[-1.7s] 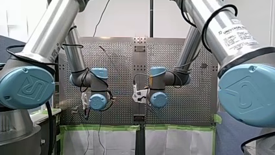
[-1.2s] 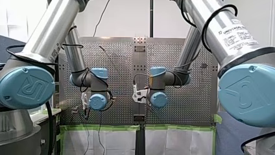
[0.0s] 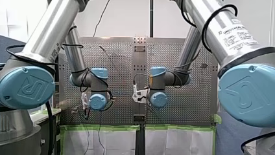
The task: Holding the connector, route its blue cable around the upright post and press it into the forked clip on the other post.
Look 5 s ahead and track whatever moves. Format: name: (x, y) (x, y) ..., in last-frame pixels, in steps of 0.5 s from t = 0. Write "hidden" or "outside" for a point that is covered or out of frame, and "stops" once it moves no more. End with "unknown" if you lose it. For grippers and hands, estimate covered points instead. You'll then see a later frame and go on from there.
robot's right gripper: (147, 91) (147, 91) (147, 91) (147, 91) (147, 91) (147, 91) (147, 91) (147, 91) (147, 91) (147, 91) (150, 97)

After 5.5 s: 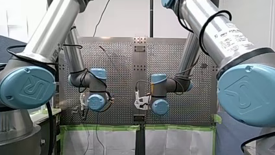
blue cable with connector: (102, 118) (101, 118) (100, 117) (98, 115) (95, 113) (92, 111) (92, 108) (93, 103) (94, 98) (95, 96) (97, 93)
robot's left gripper: (107, 96) (105, 96) (105, 94) (104, 85) (99, 79) (93, 81) (92, 78) (90, 68) (90, 57) (89, 46) (89, 36)
robot's right gripper: (150, 98) (150, 98) (147, 101) (135, 86) (135, 84) (146, 85) (142, 72) (139, 56) (134, 51) (133, 45) (133, 39)

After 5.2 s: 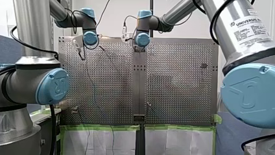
blue cable with connector: (97, 92) (96, 91) (98, 91) (95, 92) (96, 94) (99, 96) (100, 96) (101, 97) (104, 96) (105, 92) (108, 90)
robot's left gripper: (91, 37) (92, 36) (90, 37) (89, 43) (90, 45) (92, 53) (94, 54) (94, 55) (96, 61) stops
robot's right gripper: (135, 38) (138, 36) (137, 40) (137, 44) (139, 50) (139, 56) (138, 66) (140, 72) (145, 78) (154, 83) (164, 88)

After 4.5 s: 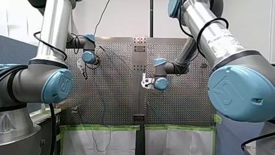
blue cable with connector: (105, 92) (108, 90) (110, 88) (112, 87) (113, 89) (114, 91) (115, 93) (116, 94) stops
robot's right gripper: (154, 83) (164, 88) (171, 99) (178, 116) (178, 121) (176, 125) (174, 134) (177, 149) (177, 152) (176, 142) (178, 132)

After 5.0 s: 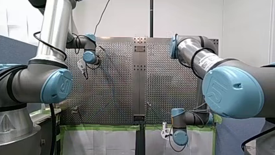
robot's left gripper: (97, 61) (97, 62) (97, 62) (97, 62) (97, 62) (97, 62) (96, 62) (90, 59) (84, 55) (81, 46) (84, 34)
robot's right gripper: (178, 132) (175, 119) (173, 108) (174, 96) (174, 102) (174, 107) (177, 108) (177, 109) (178, 112) stops

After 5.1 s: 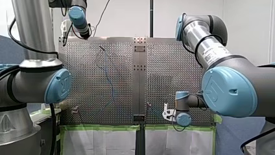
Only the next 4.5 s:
robot's left gripper: (86, 36) (93, 35) (94, 37) (93, 41) (94, 41) (103, 38) (110, 44) (113, 50) (110, 47) (106, 49)

